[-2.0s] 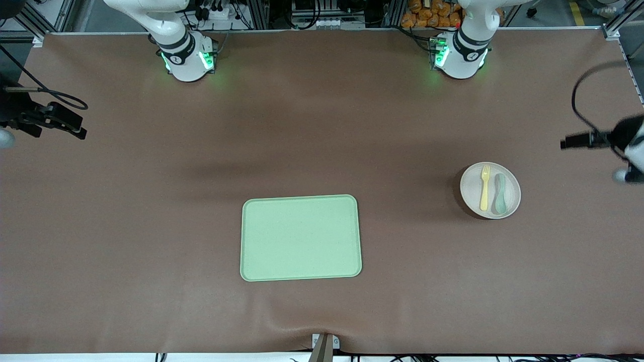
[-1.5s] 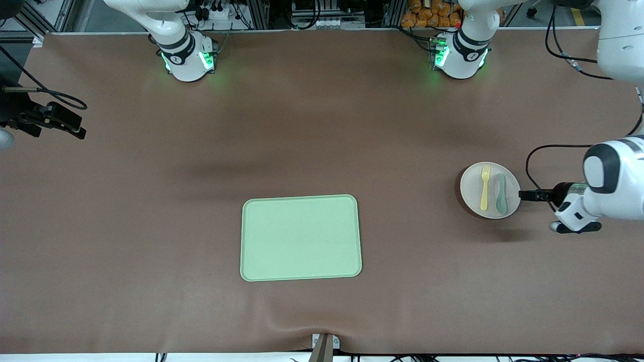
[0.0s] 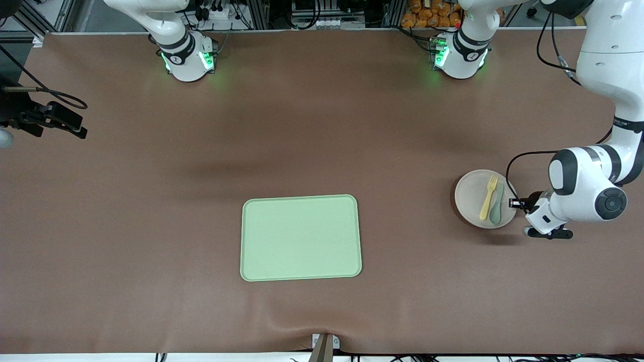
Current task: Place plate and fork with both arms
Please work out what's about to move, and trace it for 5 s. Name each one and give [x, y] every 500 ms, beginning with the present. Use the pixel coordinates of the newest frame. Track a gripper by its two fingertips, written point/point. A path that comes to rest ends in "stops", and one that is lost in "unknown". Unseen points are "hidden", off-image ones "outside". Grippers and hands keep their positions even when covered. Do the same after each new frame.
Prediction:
round beige plate: [485, 199] [418, 211] [352, 224] [317, 232] stops
yellow fork: [488, 198] [418, 210] [348, 221] [312, 229] stops
pale green spoon: [497, 205] [431, 216] [365, 227] [330, 234] stops
robot's left gripper: [512, 205]/[516, 205] [487, 225]/[488, 225] [388, 230]/[389, 230] [341, 230]/[342, 230] [345, 232]/[347, 232] [342, 239]/[357, 240] [459, 222]/[491, 222] [527, 148]/[568, 147] [562, 115]/[608, 118] [555, 112]/[601, 114] [540, 130]/[583, 133]
robot's right gripper: [44, 133]/[85, 135] [44, 133]/[84, 135] [43, 133]/[83, 135] [43, 133]/[83, 135] [43, 133]/[83, 135] [44, 134]/[84, 135] [53, 137]/[94, 138] [100, 163]/[138, 160] [160, 200]/[194, 197] [226, 230]/[256, 232] [271, 235]/[297, 236]

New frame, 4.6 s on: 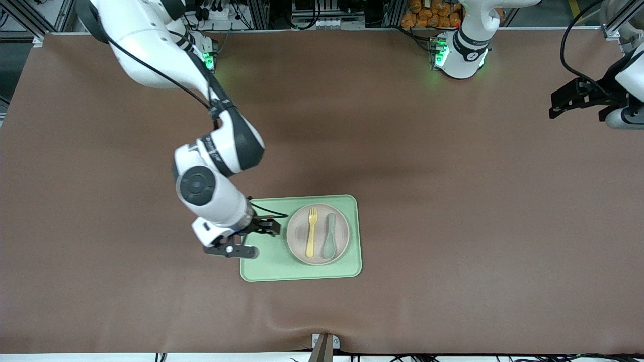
yellow fork: [312, 232] [312, 232] [312, 232] [312, 232] [312, 232] [312, 232] [311, 233] [302, 237] [284, 242] [266, 245] [266, 243]
robot's left gripper: [552, 115]/[598, 117] [538, 130]/[582, 133] [541, 133]/[585, 137] [545, 135]/[589, 139] [549, 135]/[594, 139] [552, 135]/[596, 139] stops
robot's right gripper: [243, 231]/[273, 233] [277, 234]/[301, 235] [293, 233]/[310, 233] [302, 231]/[317, 231] [303, 232]/[314, 232] [303, 232]/[314, 231] [307, 232]/[311, 232] [303, 233]/[307, 232] [280, 243]/[284, 244] [263, 244]/[267, 244] [264, 242]/[268, 242]

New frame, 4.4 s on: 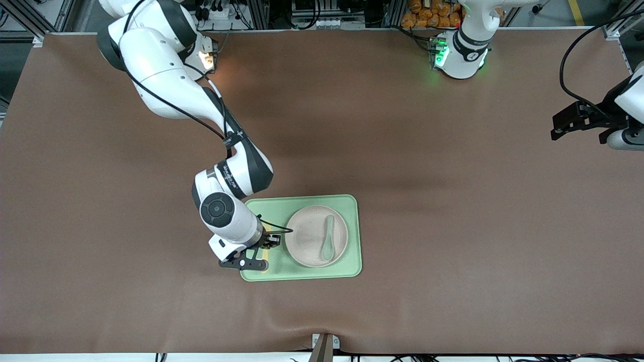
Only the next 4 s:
robot's right gripper: [263, 245]/[267, 246] [264, 242]/[268, 242] [257, 243]/[272, 243] [221, 244]/[250, 247] [165, 217]/[197, 223] [122, 185]/[158, 192] [79, 146]/[119, 151] [71, 140]/[112, 143] [44, 144]/[86, 145]

